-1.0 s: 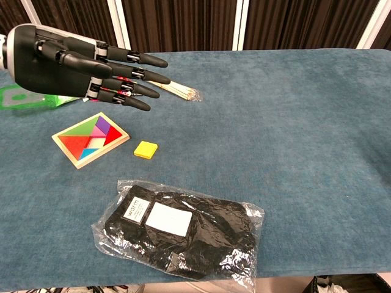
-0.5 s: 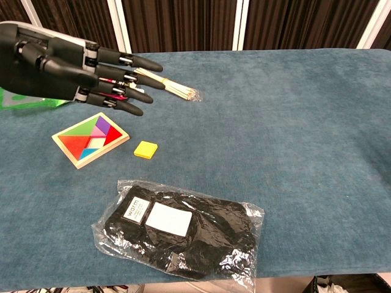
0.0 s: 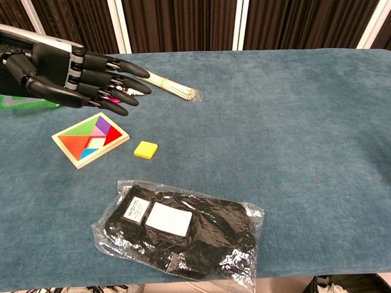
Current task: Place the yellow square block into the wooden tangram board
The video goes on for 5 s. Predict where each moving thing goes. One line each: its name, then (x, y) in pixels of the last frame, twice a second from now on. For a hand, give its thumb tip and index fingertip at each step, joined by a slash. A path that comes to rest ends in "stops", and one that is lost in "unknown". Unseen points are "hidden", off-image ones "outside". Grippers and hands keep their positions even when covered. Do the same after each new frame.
yellow square block: (145, 150) (145, 150) (145, 150) (145, 150) (145, 150) (145, 150) (145, 150) (144, 148) (129, 136) (102, 123) (88, 133)
five-fingered robot hand: (83, 103)/(150, 76) (82, 132)/(132, 100) (105, 150)/(140, 121) (126, 152)/(148, 132) (130, 150)/(146, 134) (136, 157)/(150, 142) (137, 157)/(149, 142) (137, 154)/(149, 141) (121, 142)/(133, 128) (95, 129)/(106, 116) (82, 139)/(92, 126)

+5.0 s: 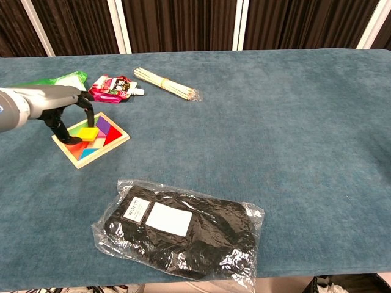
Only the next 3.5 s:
yellow square block: (87, 134) (95, 137) (95, 139) (94, 140) stops
five-fingered robot hand: (81, 140)/(91, 127) (90, 143)/(98, 129) (89, 145)/(98, 132) (88, 146)/(97, 132) (90, 147)/(99, 133) (92, 146)/(99, 132) (92, 145)/(101, 129) (77, 109)/(96, 64)

